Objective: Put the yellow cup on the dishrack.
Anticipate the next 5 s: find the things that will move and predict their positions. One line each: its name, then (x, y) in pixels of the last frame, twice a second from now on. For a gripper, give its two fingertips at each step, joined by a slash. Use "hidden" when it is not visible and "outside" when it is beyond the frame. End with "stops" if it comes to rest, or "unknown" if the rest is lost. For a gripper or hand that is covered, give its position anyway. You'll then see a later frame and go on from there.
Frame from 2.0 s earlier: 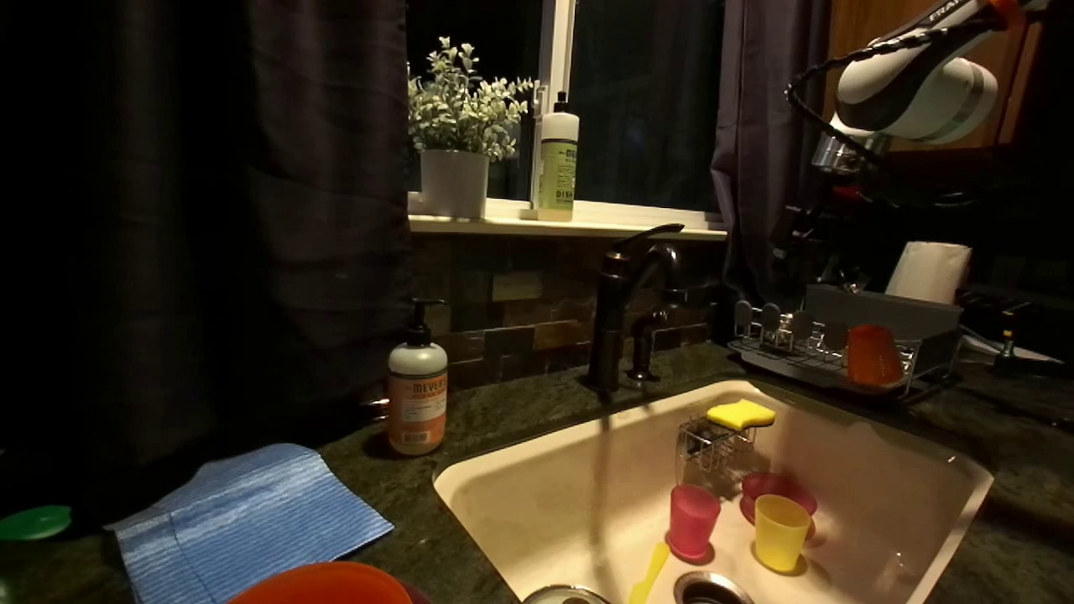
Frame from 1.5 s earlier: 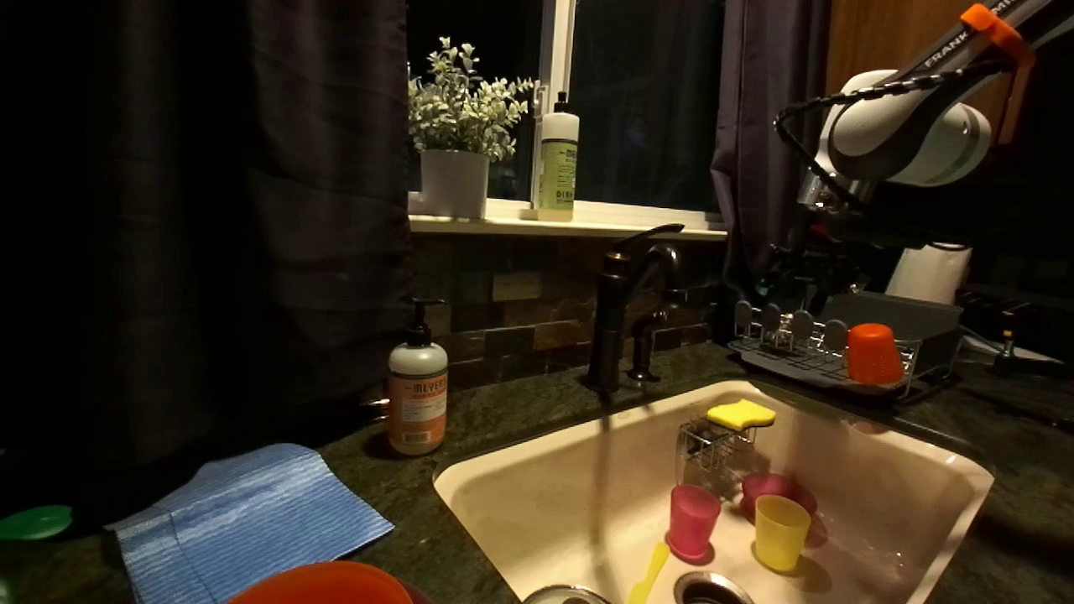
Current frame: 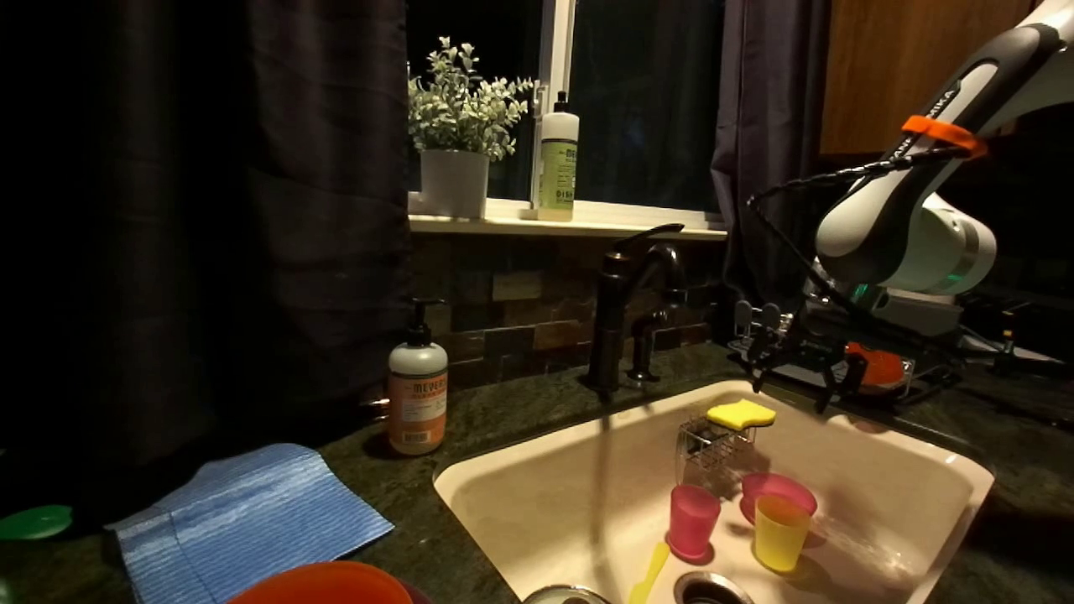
gripper: (815, 410)/(758, 392) (830, 437)/(771, 422) (828, 456)/(770, 448) (828, 467)/(771, 460) (822, 476)/(765, 469) (816, 488)/(760, 482) (808, 497)/(752, 491) (800, 507)/(744, 500) (795, 514)/(739, 506) (791, 524)/(740, 516) (798, 533)/(740, 524)

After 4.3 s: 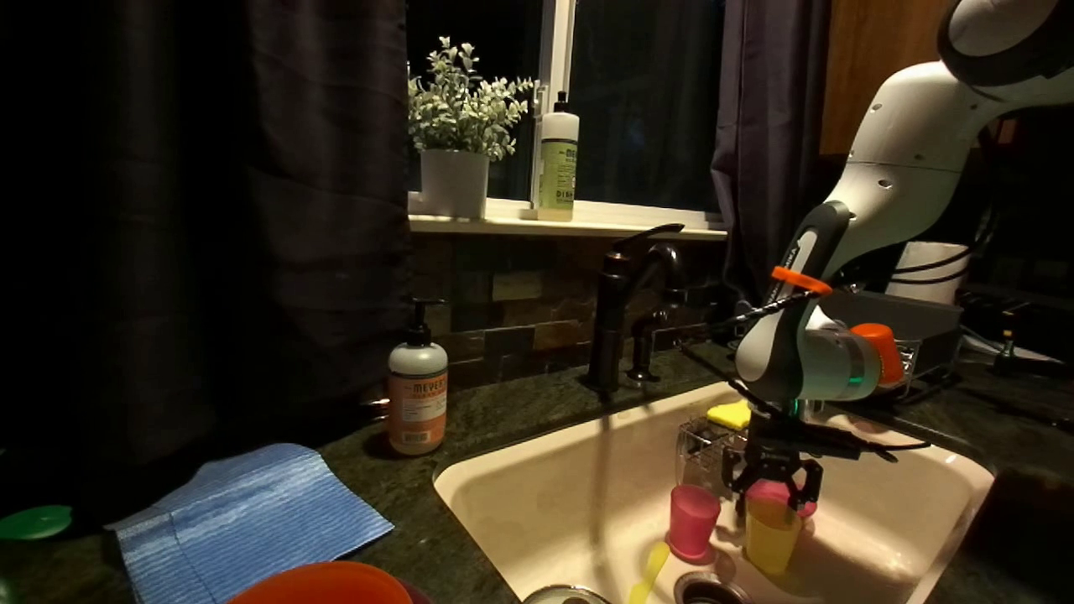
gripper: (789, 521)/(742, 514) (796, 530)/(738, 521) (798, 534)/(740, 524) (791, 517)/(735, 506) (792, 517)/(737, 504) (792, 525)/(737, 512) (787, 535)/(732, 521) (781, 544)/(736, 532) (762, 544)/(748, 540) (779, 550)/(737, 538) (787, 553)/(728, 537)

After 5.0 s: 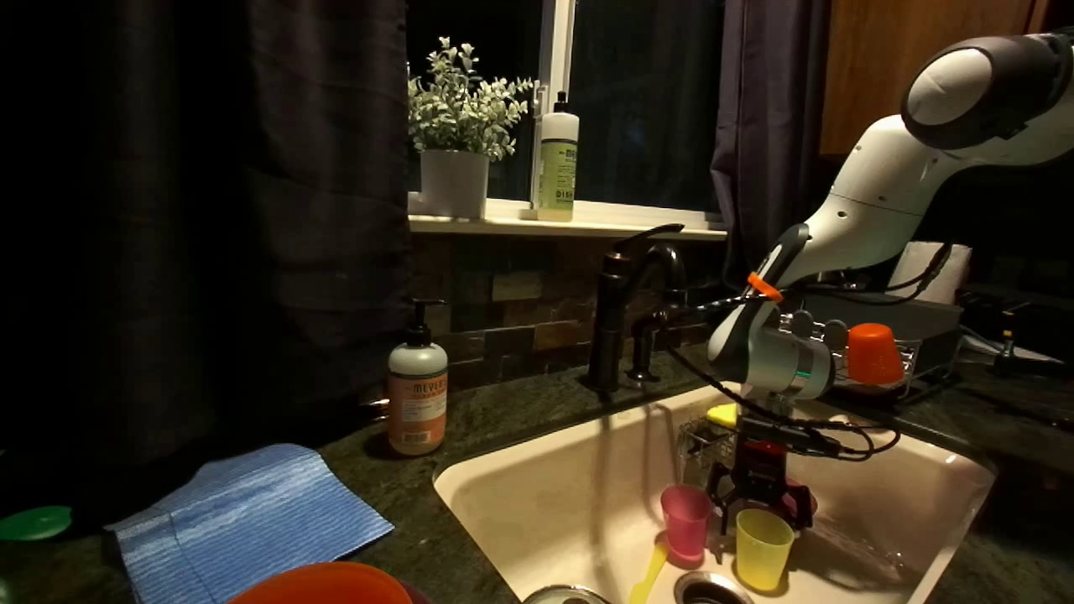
yellow cup: (762, 550) (762, 549) (762, 548) (759, 528) (753, 497) (748, 466) (747, 429) (749, 389) (753, 344) (756, 324) (760, 313)
gripper: (787, 553)/(728, 537) (787, 561)/(738, 547) (785, 561)/(741, 548) (781, 548)/(736, 536) (777, 513)/(731, 503) (772, 484)/(726, 471) (770, 446)/(726, 434) (771, 402)/(729, 393) (772, 354)/(732, 346) (773, 334)/(733, 326) (778, 317)/(738, 312)

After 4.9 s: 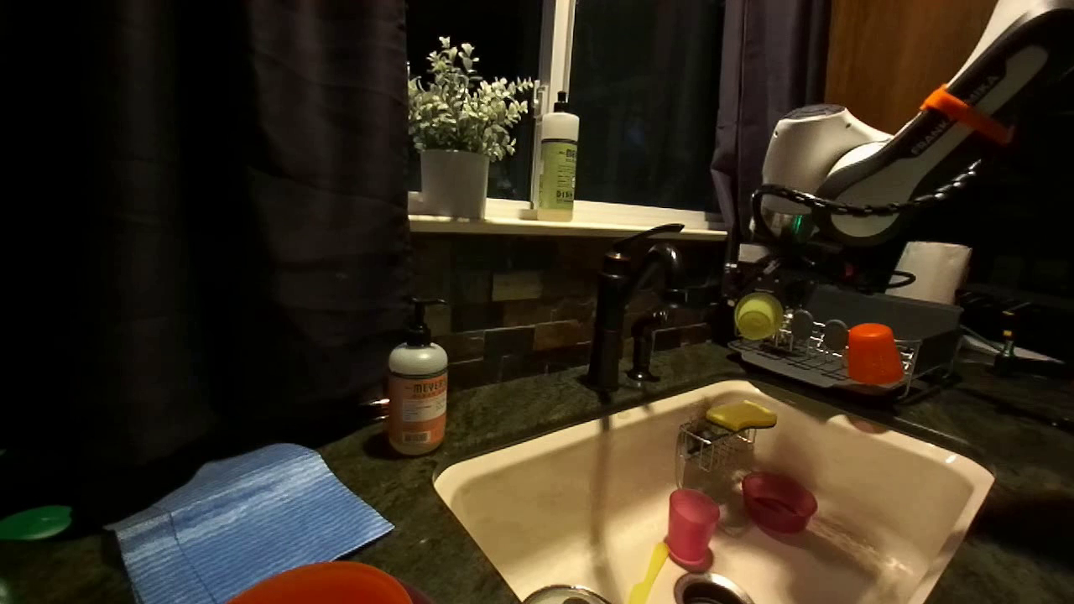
yellow cup: (759, 315) (773, 296) (787, 287) (801, 282) (815, 277) (824, 278) (832, 279) (834, 284) stops
gripper: (776, 322)/(736, 316) (789, 296)/(750, 294) (814, 277)/(773, 278) (823, 269)/(782, 272) (834, 263)/(793, 268) (845, 260)/(804, 265) (854, 261)/(813, 267) (846, 268)/(806, 274) stops

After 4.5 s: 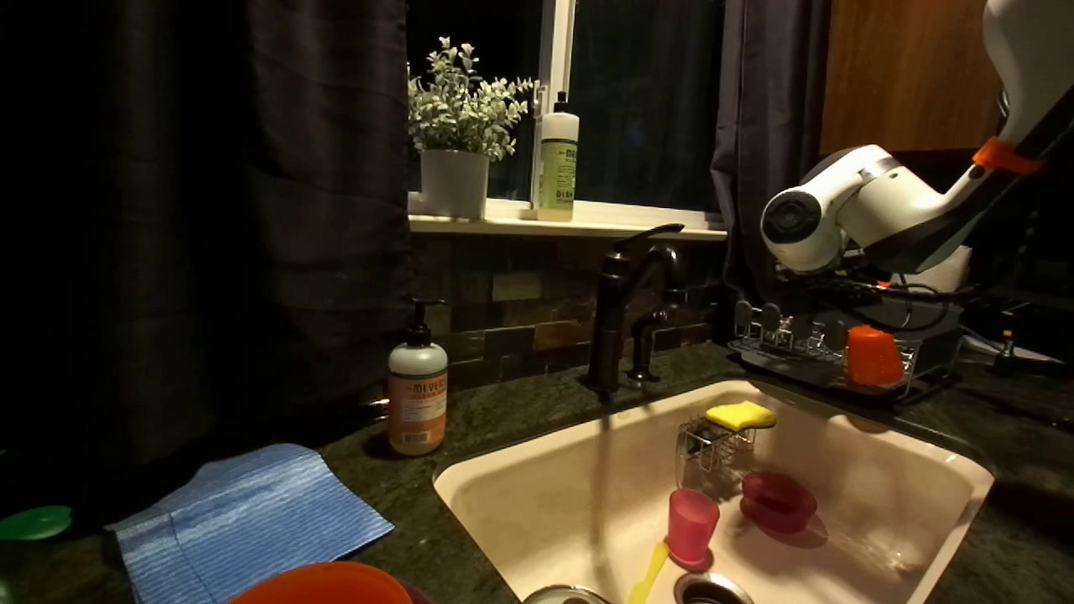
yellow cup: (834, 290) (833, 292) (832, 294) (830, 296) (825, 300) (816, 307) (810, 315) (805, 323) (801, 331) stops
gripper: (844, 267)/(804, 274) (847, 267)/(808, 275) (840, 269)/(802, 278) (836, 276)/(798, 284) (836, 277)/(798, 284) (828, 281)/(791, 288) (818, 285)/(782, 292) (822, 286)/(774, 296) (819, 286)/(771, 296) (822, 274)/(774, 283) (822, 258)/(770, 266)

